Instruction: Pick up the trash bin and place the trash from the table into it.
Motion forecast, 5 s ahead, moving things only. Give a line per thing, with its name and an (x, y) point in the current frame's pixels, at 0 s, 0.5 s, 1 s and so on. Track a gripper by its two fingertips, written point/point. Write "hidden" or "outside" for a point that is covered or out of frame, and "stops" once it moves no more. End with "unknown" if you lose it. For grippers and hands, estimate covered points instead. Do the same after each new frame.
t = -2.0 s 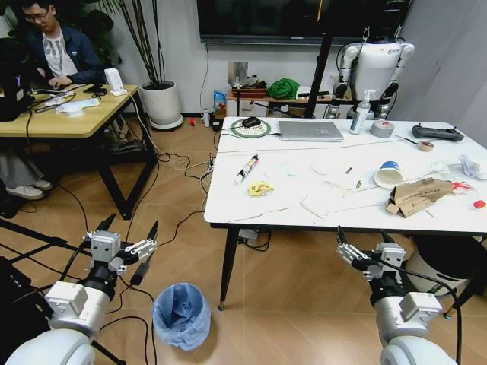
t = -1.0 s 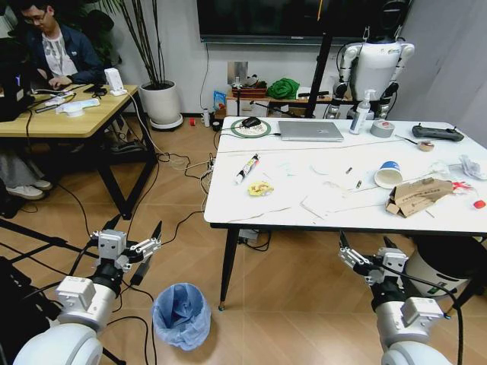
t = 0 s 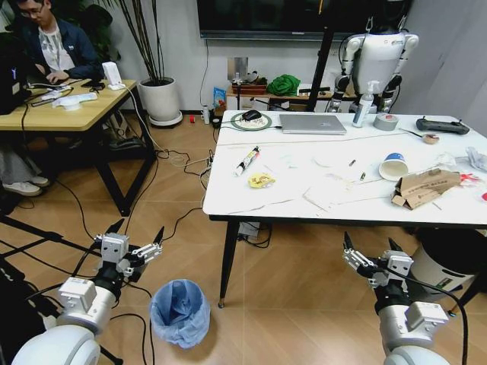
trash bin with blue liner: (180, 313) (179, 312) (178, 310) (177, 307) (176, 306) (175, 303) (174, 301) (172, 299) (171, 297) (170, 295) (169, 292)
flat white packet: (327, 192) (329, 187) (332, 182) (334, 176) (336, 172) (338, 166) (340, 160) (343, 154) (346, 147) (348, 140) (351, 133)
crumpled yellow wrapper: (262, 181) (262, 176) (262, 170) (263, 165) (264, 160) (264, 154) (264, 147) (265, 141) (266, 134) (266, 127) (267, 120)
robot's left gripper: (126, 222)/(162, 229) (126, 225)/(162, 232) (124, 221)/(160, 228) (123, 220)/(159, 226) (124, 221)/(161, 228) (124, 222)/(160, 229) (123, 222)/(159, 229) (123, 223)/(159, 230) (122, 224)/(158, 231) (121, 223)/(157, 230) (117, 230)/(153, 236)

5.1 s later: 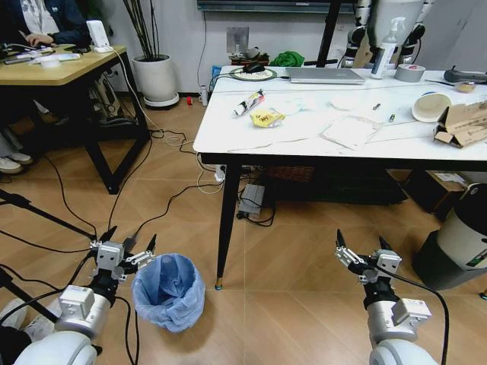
trash bin with blue liner: (169, 292) (167, 290) (166, 287) (166, 286) (165, 284) (165, 284) (165, 284) (165, 284) (165, 284) (164, 283) (167, 279)
flat white packet: (352, 132) (354, 125) (357, 116) (359, 111) stops
crumpled yellow wrapper: (267, 119) (268, 111) (268, 103) (269, 98) stops
robot's left gripper: (118, 230)/(154, 236) (119, 231)/(154, 238) (119, 233)/(154, 239) (114, 238)/(149, 243) (108, 252)/(139, 252) (125, 267)/(152, 266) (125, 268)/(152, 267) (121, 273)/(148, 272) (124, 274)/(144, 274) (131, 275)/(136, 275) (133, 276)/(133, 276)
robot's right gripper: (376, 238)/(341, 233) (375, 238)/(339, 234) (374, 239)/(339, 235) (370, 239)/(336, 234) (367, 245)/(334, 241) (354, 249)/(323, 246) stops

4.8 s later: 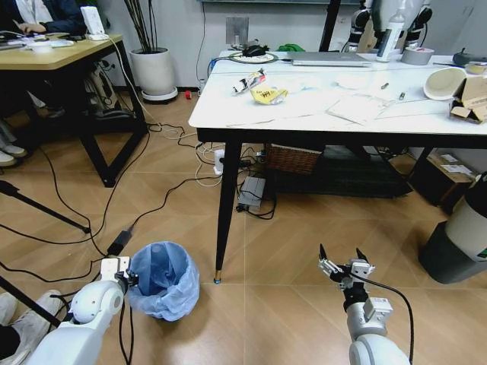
trash bin with blue liner: (163, 281) (172, 277) (182, 280) (196, 292) (202, 298) (194, 299) (186, 300) (186, 302) (187, 297) stops
flat white packet: (360, 108) (360, 108) (360, 108) (360, 108) (360, 108) (359, 110) (358, 111) (355, 119) (352, 128) (349, 135) (346, 143)
crumpled yellow wrapper: (269, 94) (269, 94) (269, 94) (269, 94) (269, 95) (269, 96) (269, 97) (268, 106) (267, 115) (266, 122) (266, 130)
robot's left gripper: (133, 275)/(133, 275) (141, 270)/(141, 270) (148, 265)/(148, 265) (159, 271)/(159, 271) (157, 291)/(157, 291) (151, 292)/(151, 292) (146, 282)/(146, 282) (145, 283)/(145, 283) (146, 279)/(146, 279) stops
robot's right gripper: (354, 250)/(323, 247) (356, 248)/(325, 245) (362, 248)/(330, 244) (366, 249)/(334, 245) (363, 252)/(331, 249) (370, 251)/(336, 247) (376, 249)/(341, 245) (375, 248)/(340, 244) (380, 246)/(344, 242) stops

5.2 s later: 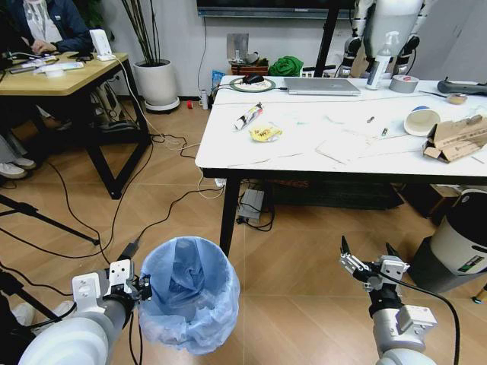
flat white packet: (345, 147) (343, 153) (340, 159) (338, 165) (336, 170) (334, 176) (331, 182) (328, 187) (326, 191) (324, 196) (323, 201)
crumpled yellow wrapper: (266, 134) (265, 141) (264, 147) (264, 153) (263, 159) (263, 164) (262, 170) (262, 175) (261, 180) (261, 185) (260, 189)

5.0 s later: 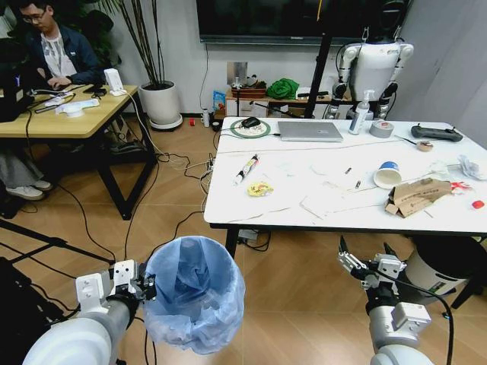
trash bin with blue liner: (194, 294) (193, 299) (191, 305) (191, 309) (193, 313) (195, 309) (196, 307) (198, 305) (199, 299) (203, 289) (208, 285)
flat white packet: (323, 201) (322, 201) (322, 202) (322, 202) (322, 202) (322, 202) (322, 202) (322, 202) (324, 198) (319, 194) (285, 215)
robot's left gripper: (153, 277)/(154, 277) (156, 267)/(157, 267) (155, 281)/(155, 281) (150, 291)/(151, 291) (153, 294)/(153, 294) (154, 291)/(154, 291) (154, 290)/(154, 290) (158, 286)/(158, 286) (158, 285)/(158, 285) (161, 269)/(161, 269) (169, 262)/(169, 262)
robot's right gripper: (381, 244)/(344, 239) (383, 239)/(347, 233) (367, 216)/(337, 210) (329, 182)/(303, 181) (319, 199)/(293, 196) (329, 197)/(303, 196) (327, 202)/(303, 202) (321, 203)/(310, 203) (318, 205)/(318, 205) (328, 179)/(328, 179) (288, 196)/(288, 196)

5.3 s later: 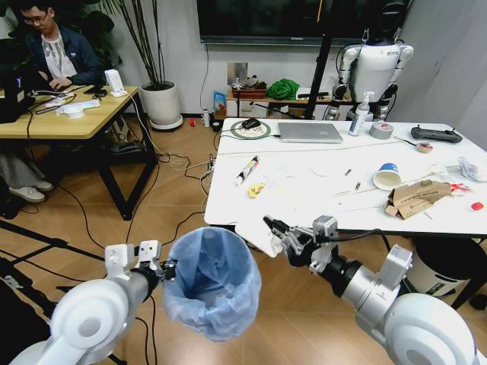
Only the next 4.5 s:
trash bin with blue liner: (212, 282) (238, 284) (249, 290) (251, 299) (253, 307) (252, 309) (251, 307) (251, 306) (250, 303) (249, 297)
flat white packet: (265, 227) (264, 234) (259, 253) (251, 280) (242, 306) (238, 315) (236, 312) (236, 311) (235, 309) (234, 303)
crumpled yellow wrapper: (260, 191) (260, 191) (260, 191) (260, 191) (260, 191) (260, 191) (260, 191) (260, 191) (255, 196) (242, 215)
robot's left gripper: (175, 262)/(175, 262) (205, 263)/(205, 263) (222, 260)/(222, 260) (226, 261)/(226, 261) (216, 280)/(216, 280) (219, 281)/(219, 281) (217, 276)/(217, 276) (218, 276)/(218, 276) (216, 274)/(217, 274) (215, 268)/(215, 268)
robot's right gripper: (268, 220)/(268, 220) (261, 232)/(261, 232) (259, 255)/(259, 256) (262, 261)/(251, 272) (300, 193)/(274, 200) (276, 184)/(252, 179) (274, 194)/(251, 186) (272, 189)/(258, 185) (266, 187)/(264, 187) (252, 179)/(251, 179)

